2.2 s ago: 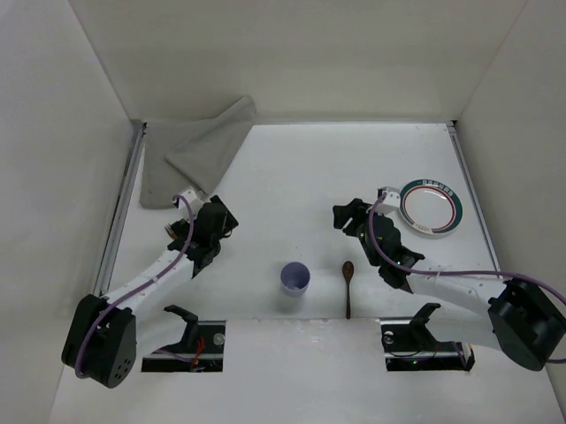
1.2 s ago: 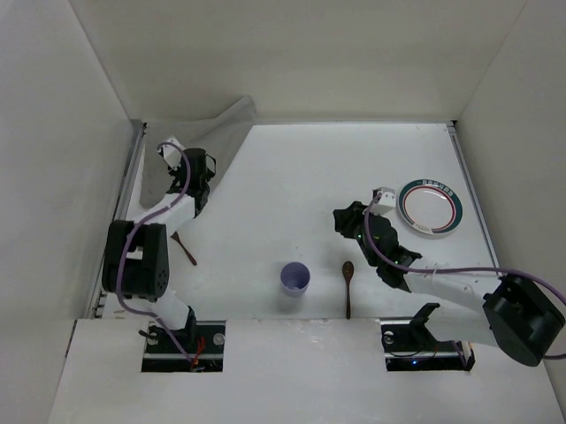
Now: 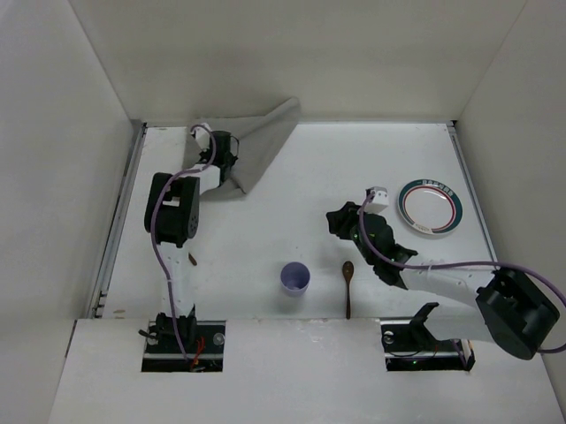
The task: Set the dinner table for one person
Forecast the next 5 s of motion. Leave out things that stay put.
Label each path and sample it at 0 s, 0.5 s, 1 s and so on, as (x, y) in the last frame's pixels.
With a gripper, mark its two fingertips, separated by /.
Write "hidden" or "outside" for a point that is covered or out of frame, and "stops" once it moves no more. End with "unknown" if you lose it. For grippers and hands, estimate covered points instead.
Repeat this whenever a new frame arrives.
grey cloth placemat: (238, 150) (271, 165) (271, 165) (271, 166) (274, 167) (293, 170) (293, 170) (293, 170) (292, 170) (290, 170) (291, 178)
left gripper: (212, 163)/(218, 164) (240, 170)/(248, 174) (234, 163)/(247, 168) (248, 162)/(255, 165) (281, 150)/(288, 155) (357, 152)/(370, 173) (292, 171)/(309, 194) (240, 186)/(260, 210) (233, 194)/(248, 210) (226, 202)/(235, 209) (224, 216)/(230, 219)
right gripper: (331, 232)/(327, 213) (330, 232)/(326, 213) (329, 233)/(324, 214) (332, 232)/(327, 212) (343, 227)/(338, 203) (380, 225)/(382, 199) (370, 229)/(372, 207) (357, 230)/(358, 213) (356, 223)/(355, 210) (356, 215)/(353, 207) (357, 219)/(355, 213)

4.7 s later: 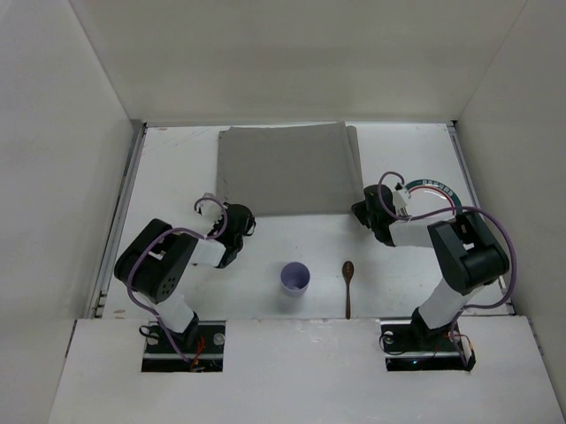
grey cloth placemat: (290, 170) (293, 185) (296, 202) stops
left gripper: (224, 206)/(231, 209) (224, 225)/(230, 229) (225, 245)/(232, 248) (220, 222)/(248, 233) (218, 215)/(240, 229) (211, 209)/(228, 224) (198, 215)/(215, 226) (198, 216)/(215, 227) (199, 217)/(216, 228) (193, 213)/(215, 227) (184, 210)/(214, 227)
right gripper: (355, 212)/(352, 206) (360, 225)/(357, 221) (366, 242)/(363, 237) (370, 241)/(368, 226) (372, 239)/(370, 223) (372, 237)/(372, 221) (375, 235)/(374, 222) (389, 233)/(387, 221) (405, 231)/(402, 221) (419, 231)/(418, 223) (430, 230)/(430, 224)

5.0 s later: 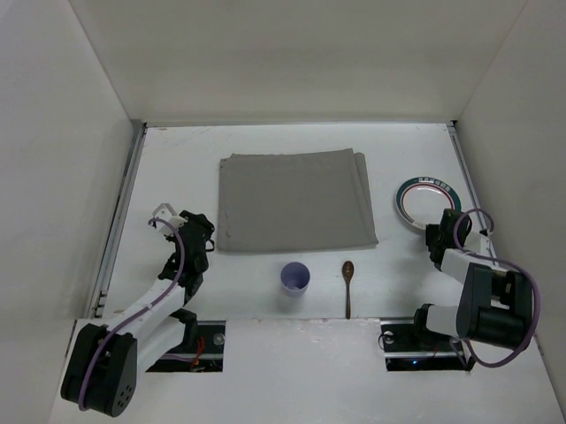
white plate with green rim: (428, 204) (376, 179) (319, 176) (292, 194) stops
purple cup: (295, 278) (295, 278) (295, 278) (295, 278) (295, 278) (295, 278) (295, 278) (293, 234) (321, 178) (340, 163) (343, 163)
right gripper: (430, 230)/(430, 223) (391, 204)/(389, 198) (343, 195)/(340, 190) (319, 208)/(314, 201) (332, 215)/(322, 202) (324, 244)/(316, 231) (306, 280)/(300, 268) (308, 234)/(304, 225) (333, 181)/(330, 174) (350, 164)/(346, 159) (355, 162)/(345, 156)

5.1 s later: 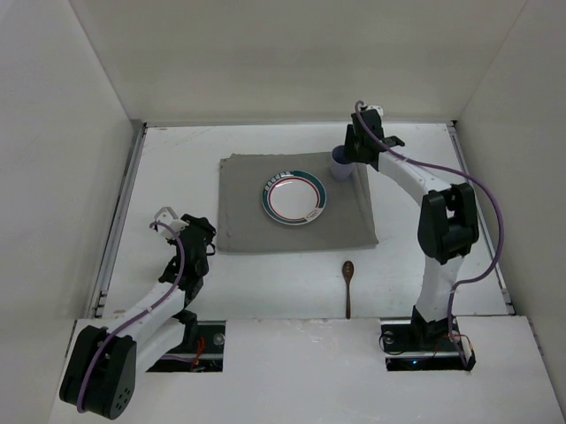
wooden spoon: (348, 288) (348, 288) (348, 288) (349, 288) (346, 233) (348, 202) (342, 206) stops
left gripper: (184, 215)/(215, 230) (187, 216)/(217, 232) (187, 216)/(218, 231) (187, 215)/(218, 231) (187, 215)/(218, 231) (190, 215)/(220, 231) (190, 215)/(220, 231) (190, 215)/(220, 231) (190, 212)/(219, 229) (188, 209)/(214, 227) (170, 233)/(194, 236)
right gripper: (356, 162)/(344, 155) (371, 178)/(364, 171) (348, 265)/(345, 246) (344, 283)/(350, 279) (343, 229)/(349, 228) (345, 200)/(350, 199) (340, 204)/(345, 203) (336, 207)/(347, 206) (334, 219)/(350, 210) (341, 242)/(347, 213) (338, 251)/(333, 226)

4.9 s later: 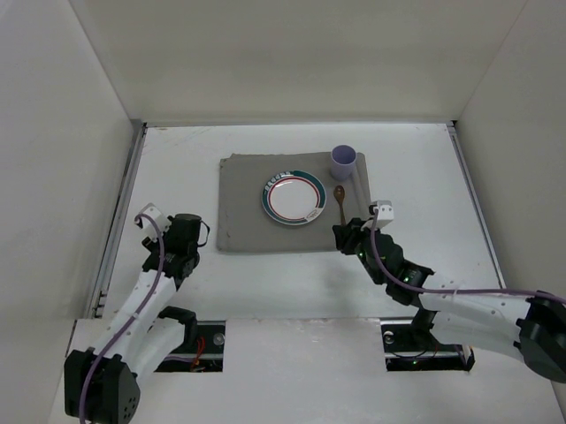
wooden fork: hidden (180, 244) (180, 244) (180, 244) (181, 244) hidden hidden hidden (244, 206) stops
left gripper: (170, 231)/(195, 235) (172, 246)/(191, 244) (173, 248)/(190, 245) (176, 248)/(189, 245) (181, 246)/(186, 245) (189, 235)/(194, 234) (231, 194)/(235, 194) (239, 199)/(243, 199) (242, 207)/(247, 207) (242, 209)/(250, 210) (224, 200)/(255, 200)
right gripper: (339, 251)/(333, 226) (335, 255)/(326, 230) (384, 243)/(386, 218) (390, 242)/(395, 218) (389, 243)/(394, 218) (386, 242)/(389, 218) (372, 244)/(375, 222) stops

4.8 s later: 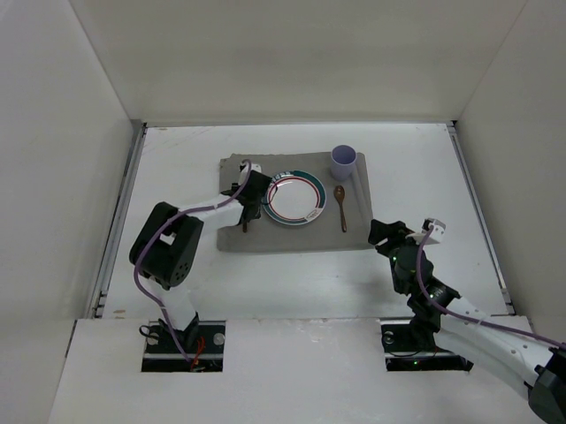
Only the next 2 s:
left gripper: (239, 209)/(254, 210) (200, 184)/(256, 182) (176, 201)/(211, 219) (162, 222)/(188, 233) (157, 232)/(180, 237)

